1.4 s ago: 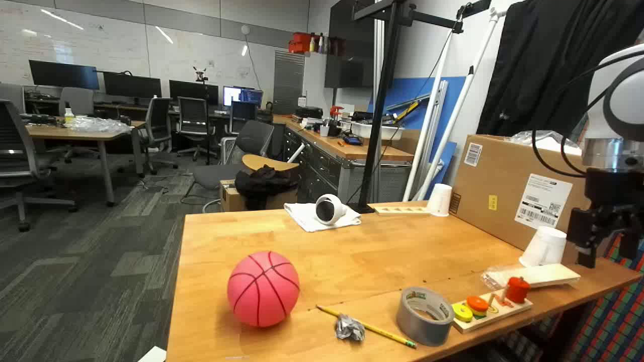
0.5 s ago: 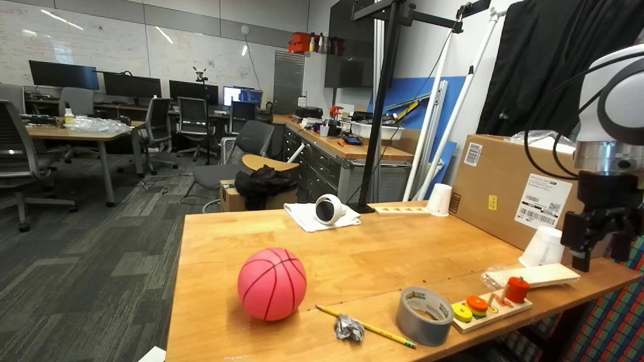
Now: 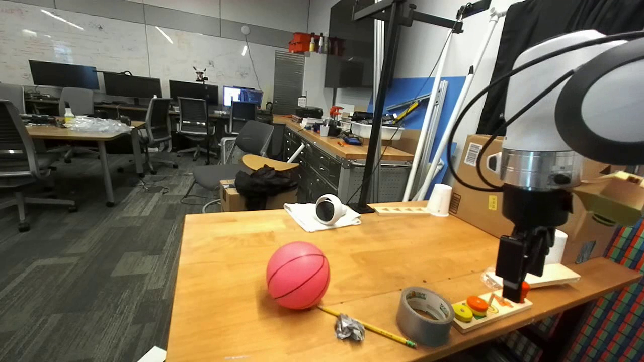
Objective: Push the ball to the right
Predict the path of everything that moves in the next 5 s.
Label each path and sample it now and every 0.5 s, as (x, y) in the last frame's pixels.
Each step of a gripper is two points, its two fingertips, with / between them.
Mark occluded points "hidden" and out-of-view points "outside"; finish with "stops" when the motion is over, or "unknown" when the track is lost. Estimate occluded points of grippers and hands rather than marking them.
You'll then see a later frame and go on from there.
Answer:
pink toy basketball: (298, 276) (290, 277) (282, 279) (279, 280) (293, 279) (308, 277) (319, 275) (323, 272) (329, 271) (343, 269) (384, 256)
gripper: (578, 283)/(555, 306) (511, 320)/outside (444, 344)/outside outside outside outside (245, 313)/outside (209, 290)/(226, 341) (208, 269)/(220, 311) (301, 238)/(311, 265) (370, 182)/(380, 209)

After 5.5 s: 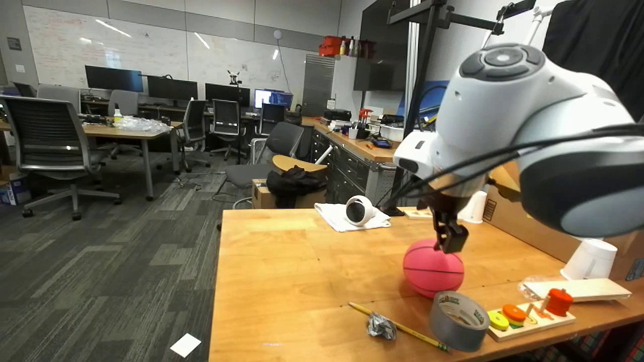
pink toy basketball: (434, 268) (466, 269) (498, 269) (489, 273) (486, 276) (487, 277) (488, 277) (480, 266) (470, 251) (465, 241) (464, 231)
gripper: (420, 208)/(436, 245) (456, 274)/(483, 321) (450, 269)/(476, 316) (467, 260)/(490, 305) (500, 262)/(521, 302) (505, 271)/(528, 308) (525, 301)/(553, 335) (517, 291)/(543, 318) (510, 228)/(526, 255) (516, 239)/(525, 272) (511, 252)/(522, 293)

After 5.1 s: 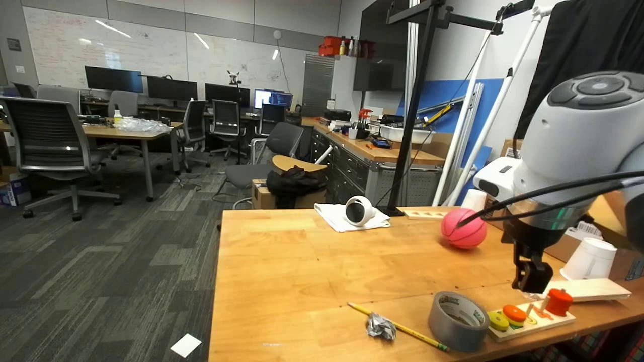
pink toy basketball: (464, 228) (473, 217) (479, 216) (480, 225) (478, 229) (476, 228) (478, 221) (476, 216) (473, 218) (470, 222) (492, 224)
gripper: (506, 242)/(518, 285) (474, 223)/(489, 267) (443, 222)/(459, 265) (415, 218)/(428, 253) (410, 201)/(424, 228) (415, 207)/(432, 226) (442, 207)/(460, 223) (455, 208)/(472, 224) (454, 210)/(471, 225) (438, 213)/(455, 229) (492, 213)/(506, 229)

